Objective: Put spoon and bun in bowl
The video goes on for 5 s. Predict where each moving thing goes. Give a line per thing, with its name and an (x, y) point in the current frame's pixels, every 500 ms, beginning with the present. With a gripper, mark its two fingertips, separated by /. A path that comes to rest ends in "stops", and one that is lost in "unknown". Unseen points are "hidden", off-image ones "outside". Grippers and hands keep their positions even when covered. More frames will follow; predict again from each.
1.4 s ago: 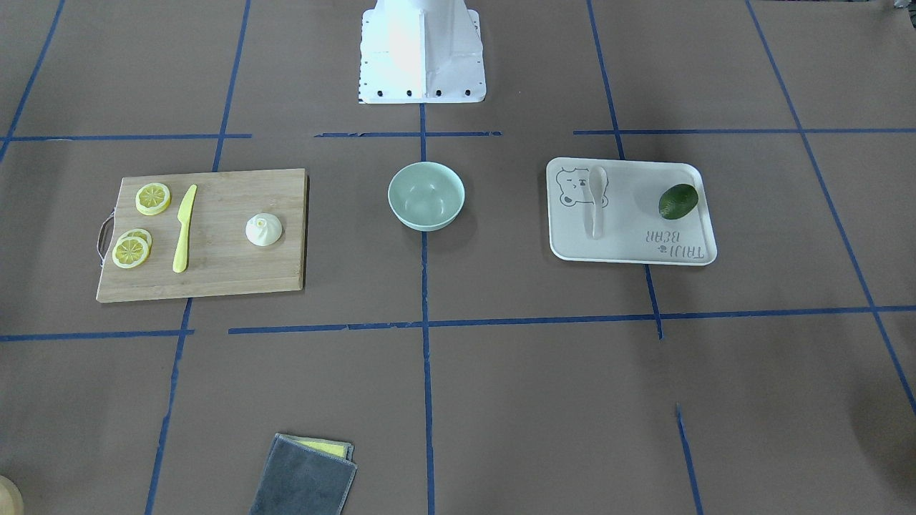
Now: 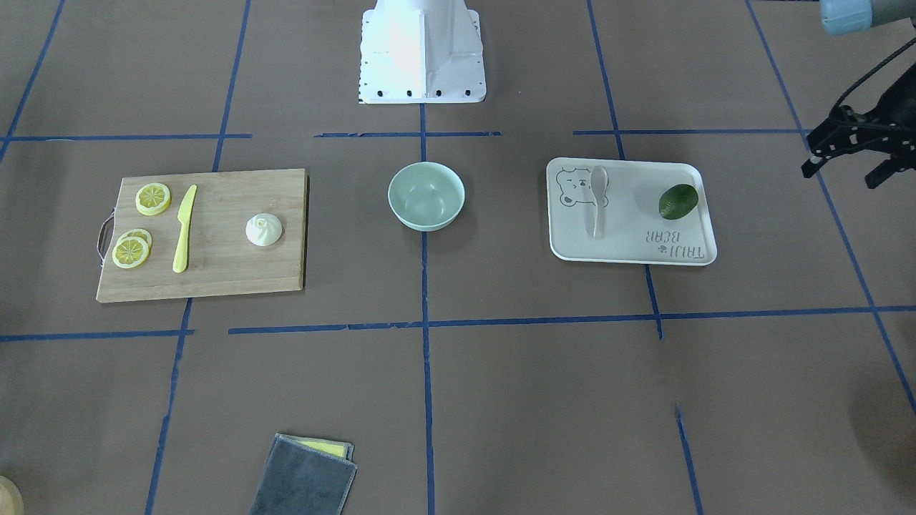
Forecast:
robot's left gripper: (868, 185)/(808, 174) (732, 189)/(681, 179) (655, 205)/(609, 200) (626, 216)/(584, 214) (620, 221)/(582, 220) (614, 221)/(587, 221) (611, 221)/(588, 220) (607, 219)/(588, 218) (600, 216)/(592, 216) (601, 205)/(592, 205) (607, 208)/(598, 207)
robot's right gripper: outside outside outside outside (22, 225)/outside (31, 224)/outside (50, 227)/outside (105, 224)/(53, 225) (163, 221)/(112, 220) (232, 219)/(181, 218) (285, 216)/(234, 216)

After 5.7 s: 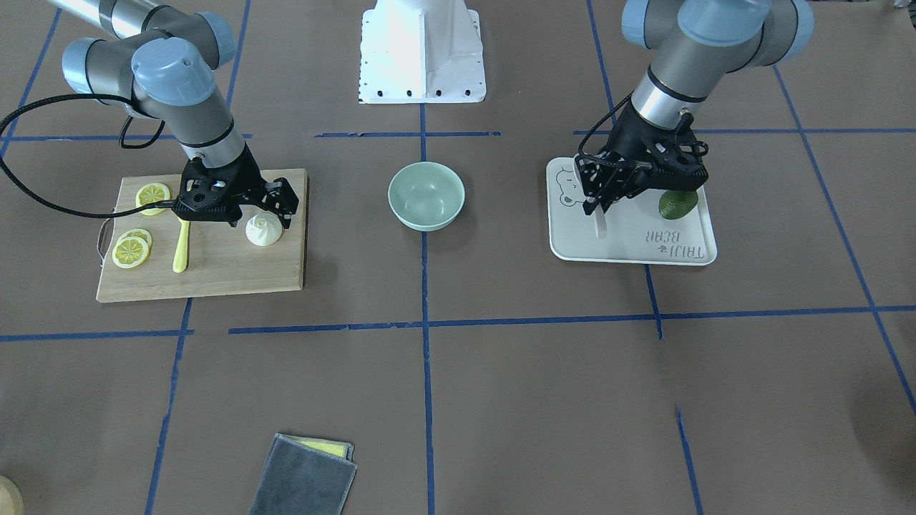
white spoon: (600, 202) (592, 204) (581, 206) (568, 209) (508, 201) (451, 195) (433, 204) (429, 208) stops
white bun: (263, 229) (263, 229) (264, 229) (265, 230) (257, 232) (251, 233) (261, 228) (288, 219) (316, 209) (361, 195) (409, 179)
robot's left gripper: (598, 213)/(589, 212) (589, 214)/(580, 214) (585, 219)/(576, 218) (569, 222)/(559, 221) (514, 210)/(505, 210) (452, 202)/(443, 201) (435, 214)/(426, 213) (448, 214)/(417, 212) (516, 215)/(463, 211) (623, 226)/(563, 222) (692, 234)/(628, 231)
robot's right gripper: (287, 225)/(238, 224) (282, 233)/(237, 230) (283, 233)/(242, 230) (275, 233)/(257, 233) (267, 235)/(249, 234) (263, 232)/(244, 232) (266, 230)/(247, 230) (271, 227)/(252, 227) (314, 213)/(295, 214) (391, 190)/(371, 191) (425, 180)/(405, 181)

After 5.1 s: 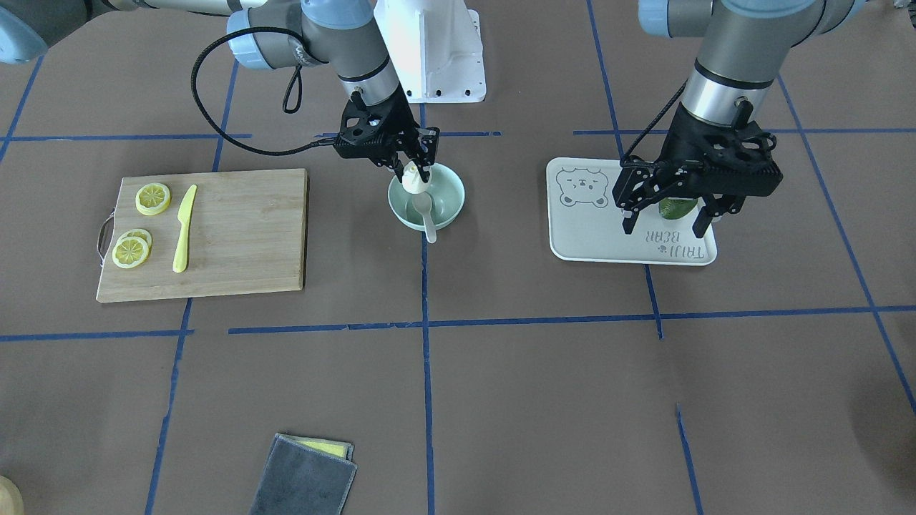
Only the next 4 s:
robot's left gripper: (694, 235)/(630, 231) (697, 237)/(632, 233) (718, 237)/(654, 232) (828, 235)/(758, 226) outside/(880, 208) outside outside outside outside
robot's right gripper: (427, 180)/(406, 180) (439, 177)/(396, 178) (414, 193)/(365, 195) (297, 229)/(241, 234) (100, 240)/(35, 251) outside outside outside outside

